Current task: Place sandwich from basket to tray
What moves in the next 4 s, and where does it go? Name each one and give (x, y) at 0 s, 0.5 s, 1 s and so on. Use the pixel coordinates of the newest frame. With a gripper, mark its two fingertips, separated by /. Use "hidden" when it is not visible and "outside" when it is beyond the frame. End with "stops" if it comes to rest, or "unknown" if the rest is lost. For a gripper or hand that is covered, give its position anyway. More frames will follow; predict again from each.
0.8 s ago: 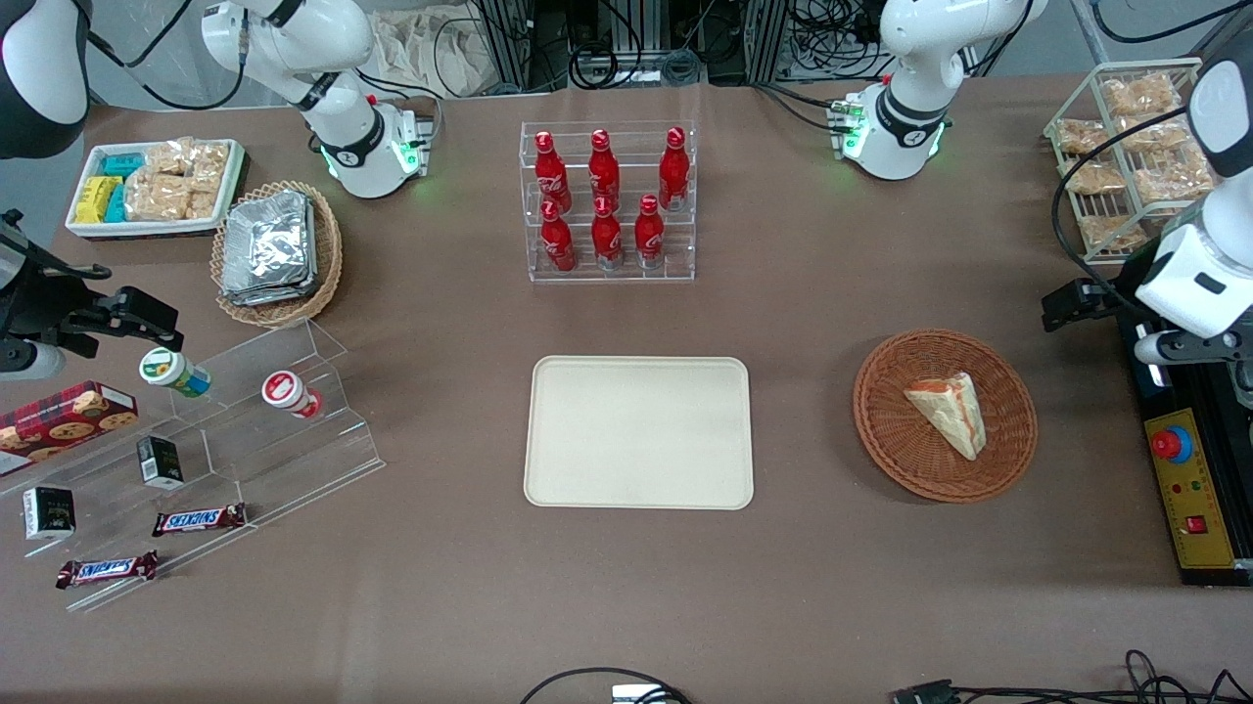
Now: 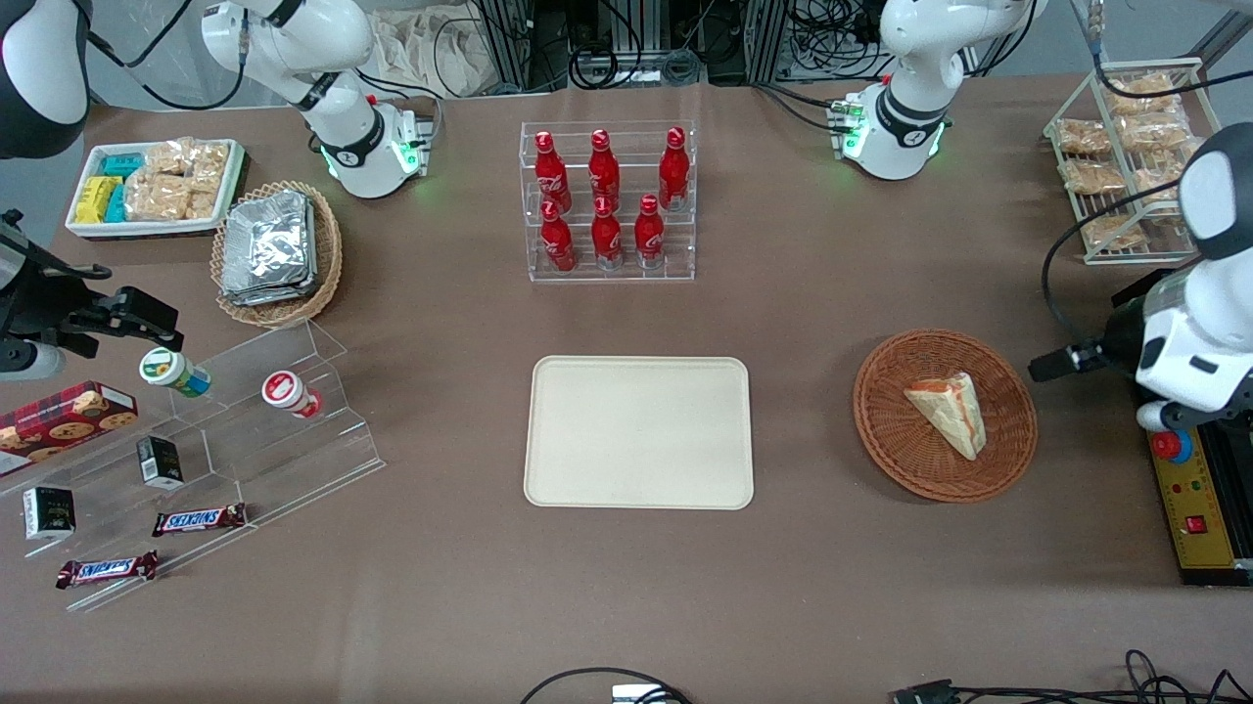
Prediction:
triangular sandwich: (950, 413) (950, 413) (950, 413) (947, 419) (939, 430) (930, 442) hidden hidden hidden
right gripper: (1030, 364)/(1034, 379) (973, 417)/(983, 431) (941, 422)/(953, 438) (945, 413)/(957, 432) (933, 416)/(943, 436) (920, 418)/(930, 440) (775, 423)/(787, 457) (723, 424)/(736, 460) (703, 423)/(715, 458)

